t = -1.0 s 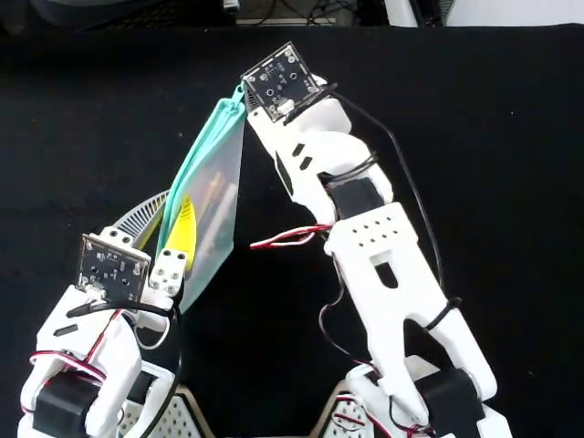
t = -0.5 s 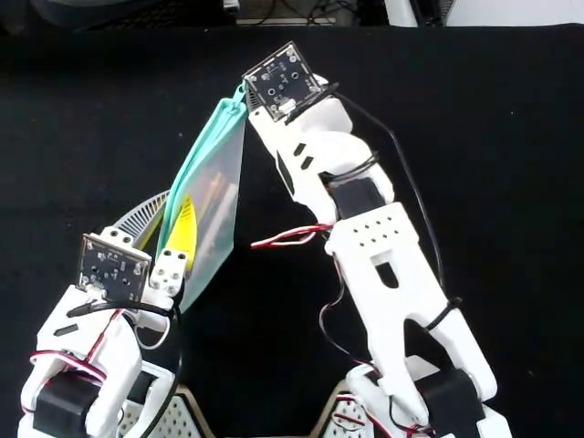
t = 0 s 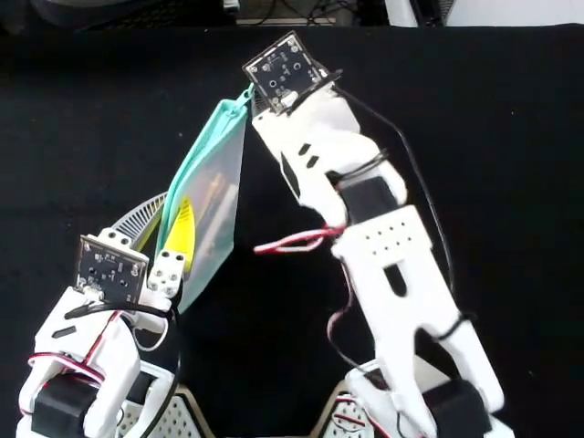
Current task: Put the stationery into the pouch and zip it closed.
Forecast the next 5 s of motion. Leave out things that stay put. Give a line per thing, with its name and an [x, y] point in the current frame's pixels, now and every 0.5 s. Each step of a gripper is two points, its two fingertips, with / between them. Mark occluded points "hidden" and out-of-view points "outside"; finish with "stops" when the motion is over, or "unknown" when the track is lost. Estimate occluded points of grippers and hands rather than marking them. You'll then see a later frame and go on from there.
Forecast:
translucent mint zipper pouch: [201, 200] [190, 202] [153, 205] [120, 200] [138, 187] [163, 180] [201, 202] [227, 235] [229, 239] [231, 243] [232, 245]
orange pen: [202, 214] [196, 218] [170, 227] [135, 224] hidden hidden hidden [199, 247] [203, 252] [207, 257] [208, 259]
white pen: [214, 229] [207, 232] [183, 238] [150, 231] hidden hidden hidden [211, 255] [214, 259] [218, 264] [219, 266]
left gripper: [177, 192]/[186, 195] [161, 190]/[171, 194] [97, 184]/[108, 186] [65, 169]/[76, 169] [113, 147]/[124, 150] [174, 124]/[188, 130] [220, 109]/[258, 120] [201, 131]/[263, 144] [162, 188]/[203, 195] [122, 244]/[143, 246] [107, 270]/[119, 270]
right gripper: [253, 86]/[257, 81] [242, 95]/[276, 62] [298, 49]/[330, 30] [375, 19]/[384, 19] [382, 19]/[390, 19] [386, 19]/[393, 19] [387, 18]/[394, 18] [388, 18]/[395, 18] [387, 18]/[394, 18] [386, 19]/[394, 19] [380, 57]/[387, 57]

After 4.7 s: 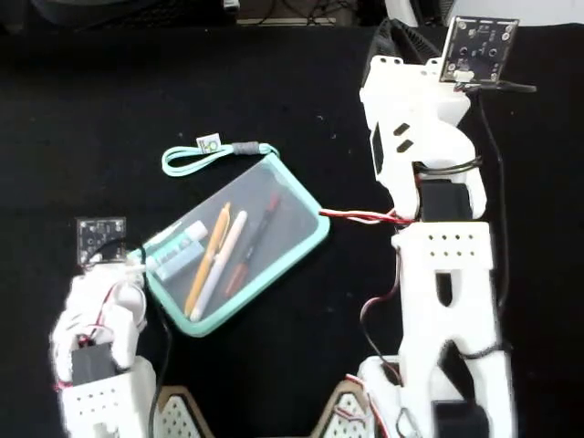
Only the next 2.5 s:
right gripper: [386, 19]/[393, 19] [375, 83]/[383, 82] [369, 169]/[377, 168] [367, 251]/[375, 250] [362, 297]/[370, 296] [362, 297]/[370, 296]

